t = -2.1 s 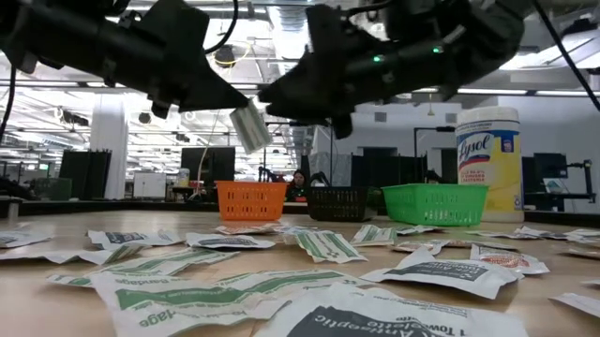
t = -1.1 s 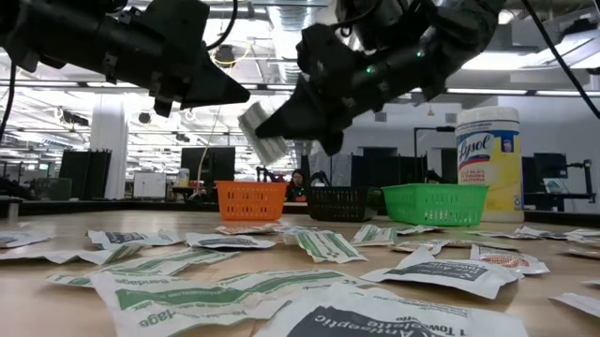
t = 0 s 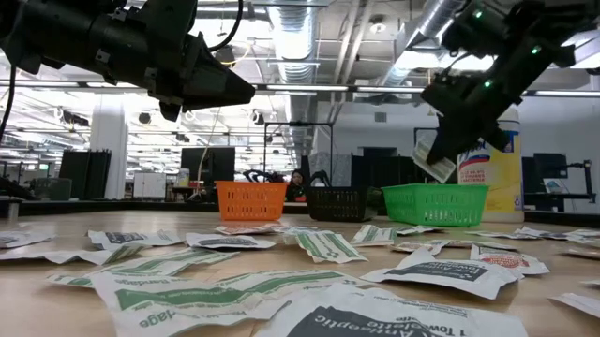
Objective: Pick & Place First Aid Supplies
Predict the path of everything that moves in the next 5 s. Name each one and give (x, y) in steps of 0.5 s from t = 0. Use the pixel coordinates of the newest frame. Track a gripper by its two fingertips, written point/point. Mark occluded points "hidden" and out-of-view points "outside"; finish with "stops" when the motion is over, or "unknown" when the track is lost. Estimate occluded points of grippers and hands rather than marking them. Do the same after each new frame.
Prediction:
green and white bandage packet: hidden hidden hidden hidden hidden (558, 205) (463, 156) hidden hidden hidden hidden
green and white bandage packet: (374, 236) (374, 236) (374, 236) (374, 236) (374, 236) (374, 236) (374, 236) (374, 236) (374, 236) (374, 236) (355, 231)
robot's right gripper: (427, 163)/(428, 164) (425, 161)/(433, 167) (504, 172)/(510, 182) outside outside (546, 195)/(546, 195) (437, 143)/(438, 143) (430, 168)/(436, 167) (389, 140)/(394, 147) (368, 200)/(367, 201) (369, 236)/(369, 234)

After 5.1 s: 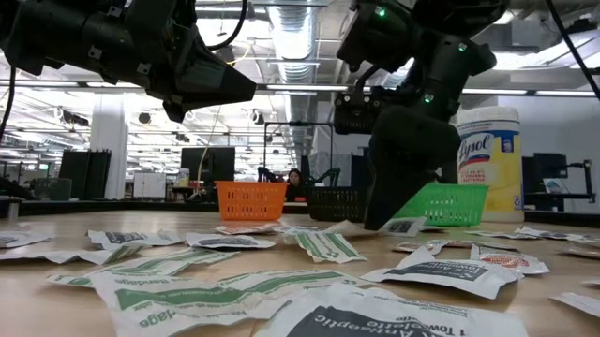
green and white bandage packet: (351, 229) (357, 233) (357, 233) (357, 233) (367, 206) (384, 163) hidden hidden hidden hidden hidden
antiseptic towelette packet: (404, 227) (409, 230) (409, 230) (410, 229) (413, 229) stops
robot's left gripper: (255, 100)/(257, 94) (255, 100)/(256, 94) (255, 100)/(257, 94) (255, 100)/(256, 94) (255, 101)/(256, 95) (255, 101)/(256, 96) (255, 101)/(256, 96) (254, 97)/(254, 90) (208, 131)/(199, 116) outside outside
robot's right gripper: (370, 234)/(370, 234) (364, 212)/(364, 212) (358, 212)/(352, 210) (357, 238)/(352, 235) (359, 241)/(359, 240) (390, 144)/(390, 144) (435, 191)/(436, 190) (421, 183)/(425, 180) (411, 145)/(407, 144) (436, 60)/(422, 73) (441, 47)/(427, 63)

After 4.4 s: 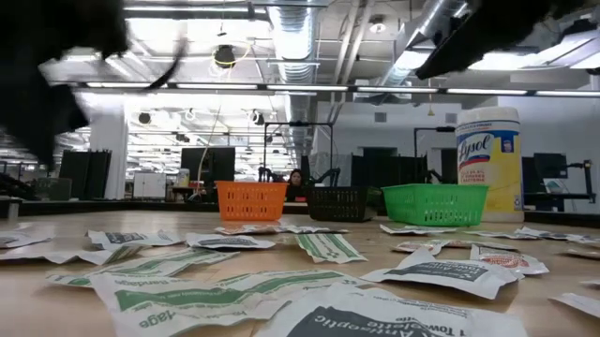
long bandage packet: hidden hidden hidden hidden hidden (24, 245) (84, 211) (190, 156) (211, 176) (241, 176) (309, 162)
antiseptic towelette packet: (15, 240) (15, 240) (15, 240) (15, 240) (15, 240) (26, 237) (90, 205) (192, 151) (222, 167) (234, 165) (248, 195)
white paper packet: (56, 256) (56, 256) (56, 256) (68, 253) (70, 254) (74, 253) (91, 250) (112, 245) stops
robot's left gripper: (44, 175)/(19, 156) outside outside outside outside (10, 262)/outside (117, 158)/(117, 158) (227, 125)/(227, 125) (246, 146)/(246, 146) (254, 136)/(254, 136) (253, 143)/(253, 143)
robot's right gripper: (430, 67)/(418, 76) (441, 47)/(427, 63) (440, 48)/(426, 63) (425, 50)/(415, 66) (383, 59)/(374, 76) (384, 74)/(375, 90) (373, 80)/(366, 94) (264, 96)/(267, 112) (235, 140)/(241, 153) (245, 162)/(247, 165) (269, 169)/(269, 169)

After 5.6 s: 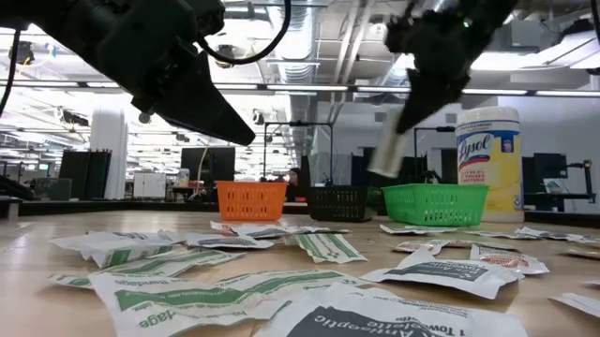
long bandage packet: (391, 145) (430, 168) (444, 175) hidden hidden hidden hidden hidden hidden hidden hidden
antiseptic towelette packet: (230, 242) (230, 242) (230, 242) (230, 242) (230, 242) (233, 239) (244, 224) (253, 206) (253, 198) (267, 184) (301, 158)
robot's left gripper: (252, 144)/(254, 142) (252, 147)/(254, 146) (252, 148)/(254, 146) (249, 155)/(249, 152) (227, 214)/(223, 213) (213, 248)/(210, 250) (236, 205)/(236, 205) (244, 187)/(244, 187) (245, 180)/(245, 180) (253, 179)/(253, 179) (254, 178)/(255, 179)
robot's right gripper: (399, 132)/(399, 132) (432, 160)/(432, 160) (435, 166)/(437, 167) (397, 136)/(399, 138) (343, 119)/(342, 127) (336, 188)/(335, 191) (266, 185)/(269, 196) (261, 186)/(265, 198) (267, 185)/(269, 198) (265, 196)/(265, 197) (294, 169)/(294, 169)

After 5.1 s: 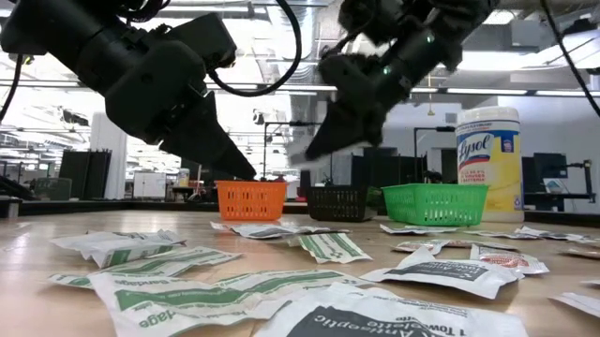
antiseptic towelette packet: (265, 230) (265, 230) (265, 230) (275, 228) (275, 224) (277, 212) (293, 192) (312, 171) (331, 149) hidden hidden
robot's left gripper: (253, 178)/(255, 179) (253, 179)/(254, 180) (251, 185)/(251, 185) (256, 222)/(261, 222) (257, 235)/(258, 236) (267, 218)/(267, 218) (280, 191)/(281, 191) (284, 189)/(285, 190) (282, 189)/(287, 193) (282, 189)/(287, 193) (283, 195)/(286, 198)
robot's right gripper: (308, 155)/(309, 155) (344, 177)/(345, 178) (337, 160)/(343, 162) (337, 66)/(338, 75) (327, 122)/(328, 130) (295, 201)/(301, 209) (283, 192)/(288, 201) (293, 201)/(294, 201) (327, 148)/(327, 148) (340, 184)/(343, 184) (330, 150)/(335, 153)

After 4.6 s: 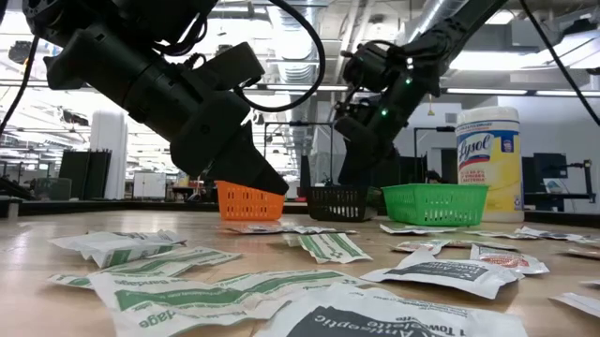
antiseptic towelette packet: (317, 230) (317, 230) (317, 230) (319, 229) (328, 213) (338, 175) (341, 147) hidden hidden hidden hidden
robot's right gripper: (339, 184)/(343, 185) (327, 143)/(332, 148) (324, 177)/(324, 181) (322, 236)/(322, 234) (330, 232)/(330, 232) (337, 162)/(338, 162) (342, 171)/(343, 171) (337, 179)/(342, 177) (349, 159)/(353, 159) (383, 173)/(387, 176) (413, 216)/(419, 216)

